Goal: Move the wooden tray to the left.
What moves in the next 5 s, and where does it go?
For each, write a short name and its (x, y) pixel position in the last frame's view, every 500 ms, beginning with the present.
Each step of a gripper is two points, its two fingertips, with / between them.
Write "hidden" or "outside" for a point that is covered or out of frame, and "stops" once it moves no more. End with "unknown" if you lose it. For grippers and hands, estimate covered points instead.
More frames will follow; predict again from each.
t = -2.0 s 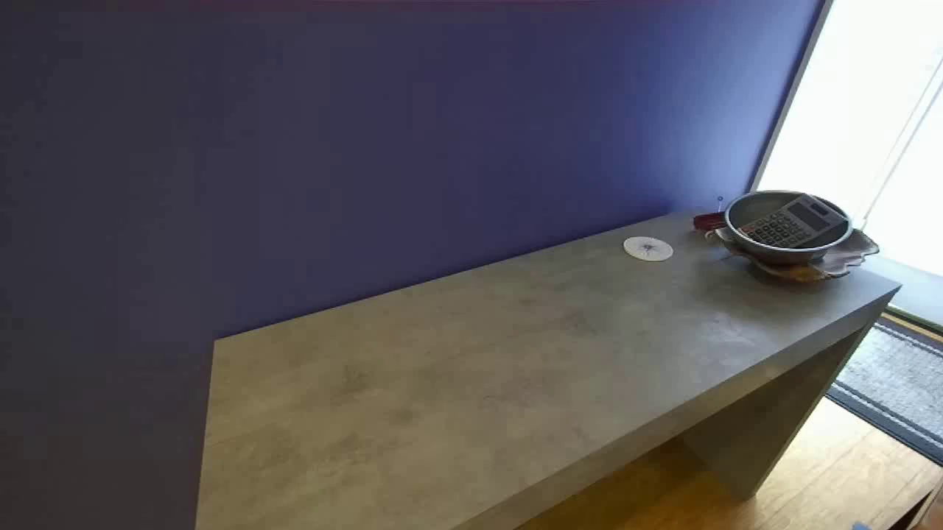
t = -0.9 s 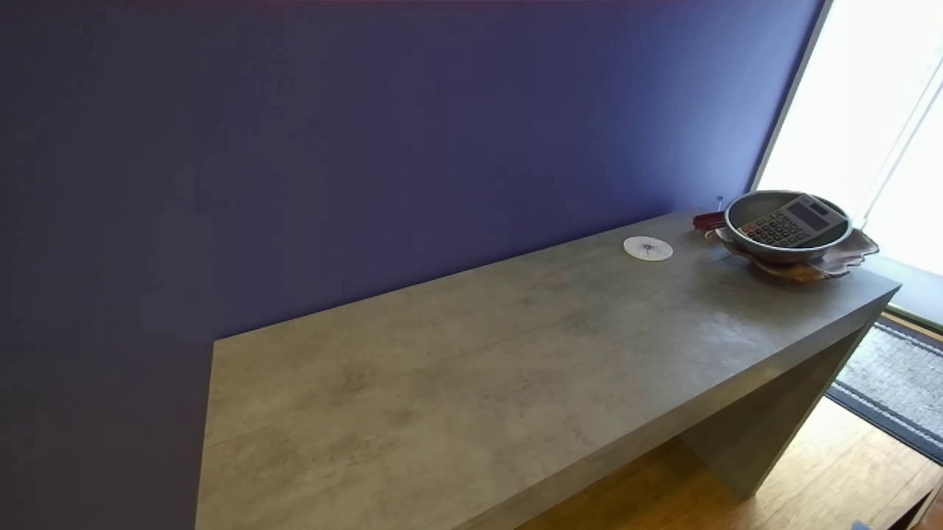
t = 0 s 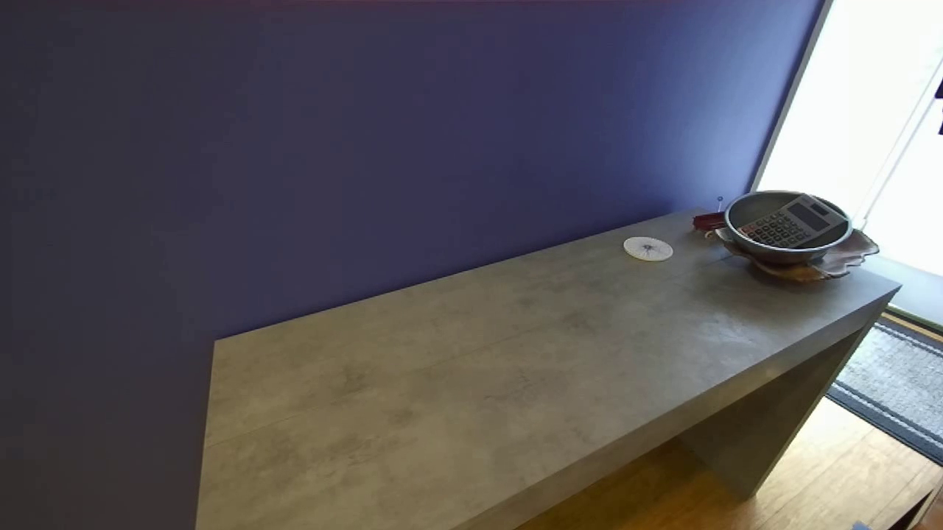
wooden tray: (797, 253) (797, 253) (797, 253) (797, 253) (797, 253) (797, 253) (797, 253) (796, 252) (785, 236) (782, 216) (776, 206)
metal bowl: (788, 227) (788, 227) (788, 227) (788, 227) (788, 227) (788, 227) (788, 227) (786, 226) (755, 214) (750, 193) (754, 180)
gray calculator: (791, 225) (791, 225) (791, 225) (791, 225) (791, 225) (791, 225) (791, 225) (789, 224) (766, 209) (762, 188) (760, 175)
blue tape roll: hidden hidden hidden hidden hidden hidden hidden hidden (791, 234) (788, 213) (785, 203)
gripper: outside (939, 148)/(908, 129) (924, 164)/(910, 135) (880, 213)/(865, 192) (864, 218)/(849, 198) (865, 229)/(849, 210) (844, 246)/(828, 225) (836, 250)/(829, 240) (833, 234)/(831, 231) (834, 216)/(833, 213) (821, 200)/(821, 197)

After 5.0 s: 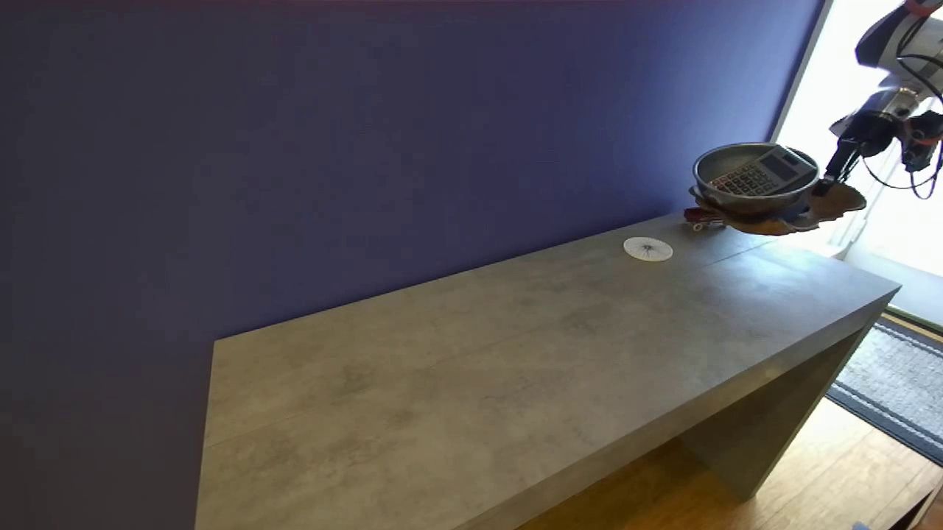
wooden tray: (776, 206) (777, 235) (763, 244) (698, 243) (648, 282) (605, 320) (574, 313) (542, 306) (516, 305) (498, 312) (490, 315)
metal bowl: (754, 180) (759, 208) (738, 218) (661, 215) (606, 257) (560, 297) (525, 289) (490, 280) (463, 278) (448, 285) (442, 289)
gray calculator: (760, 175) (760, 204) (740, 211) (667, 209) (614, 253) (568, 295) (536, 286) (504, 277) (478, 274) (463, 283) (456, 287)
blue tape roll: (785, 203) hidden hidden (690, 240) hidden hidden hidden hidden (519, 301) (502, 308) (494, 312)
dark curved band: hidden hidden hidden hidden hidden hidden hidden hidden (542, 282) (524, 289) (516, 292)
gripper: (821, 200)/(821, 197) (808, 213)/(809, 211) (794, 220)/(794, 217) (748, 229)/(748, 227) (698, 262)/(698, 259) (648, 280)/(647, 278) (635, 292)/(633, 291) (601, 279)/(598, 276) (581, 293)/(579, 290) (557, 297)/(554, 294) (566, 296)/(554, 288)

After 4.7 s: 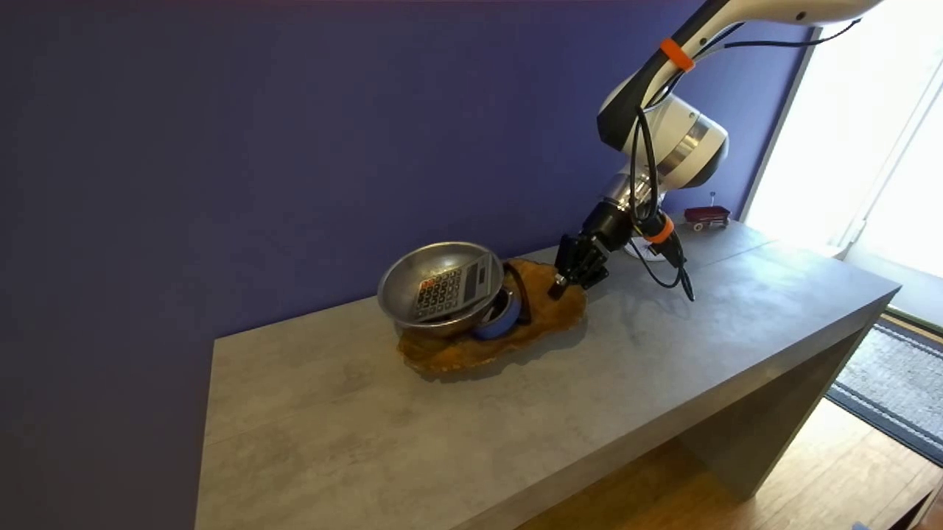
gripper: (559, 303)/(555, 300) (581, 276)/(561, 266) (589, 246)/(556, 224) (580, 257)/(544, 236) (580, 277)/(539, 272) (569, 268)/(526, 263) (559, 268)/(515, 263) (551, 274)/(506, 267) (545, 285)/(499, 278) (539, 288)/(494, 283) (527, 280)/(490, 274)

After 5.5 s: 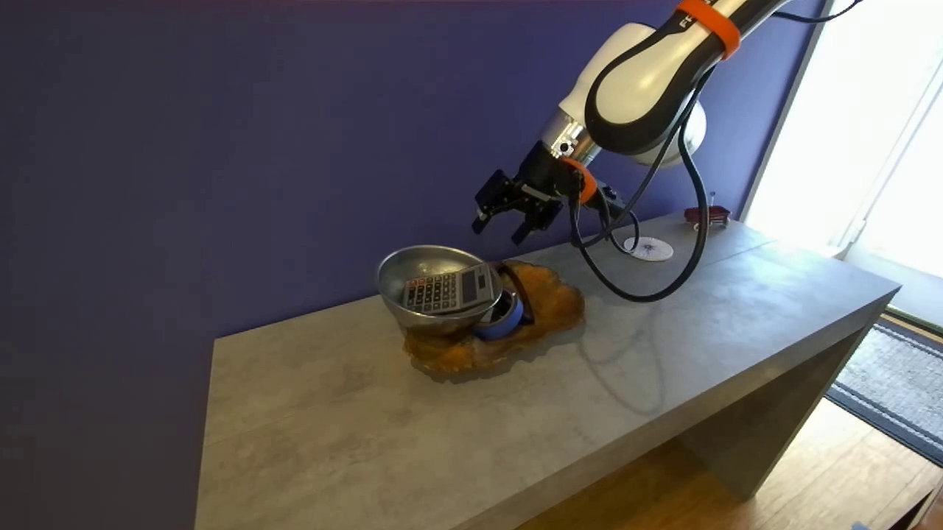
metal bowl: (439, 290) (439, 290) (439, 290) (432, 290) (448, 279) (476, 262) (515, 249) (556, 235) (604, 231) (654, 229) (700, 227)
gray calculator: (448, 290) (448, 290) (448, 290) (444, 290) (460, 280) (488, 264) (528, 251) (571, 238) (618, 233) (668, 231) (713, 228)
gripper: (513, 243)/(476, 232) (493, 271)/(458, 265) (473, 266)/(443, 261) (460, 271)/(449, 270) (460, 267)/(457, 267) (508, 255)/(505, 255) (572, 243)/(570, 242) (588, 243)/(585, 242) (680, 227)/(677, 226) (734, 235)/(731, 233) (741, 238)/(738, 236)

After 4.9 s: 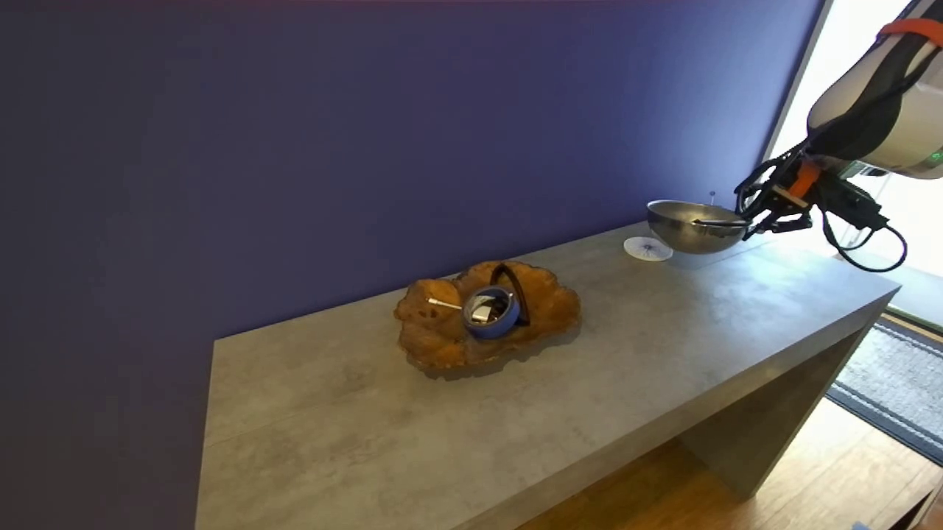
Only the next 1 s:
metal bowl: (697, 227) (720, 225) (748, 230)
gray calculator: (710, 228) (734, 230) (761, 236)
gripper: (741, 238)/(738, 236) (765, 231)/(762, 229) (796, 230)/(790, 228)

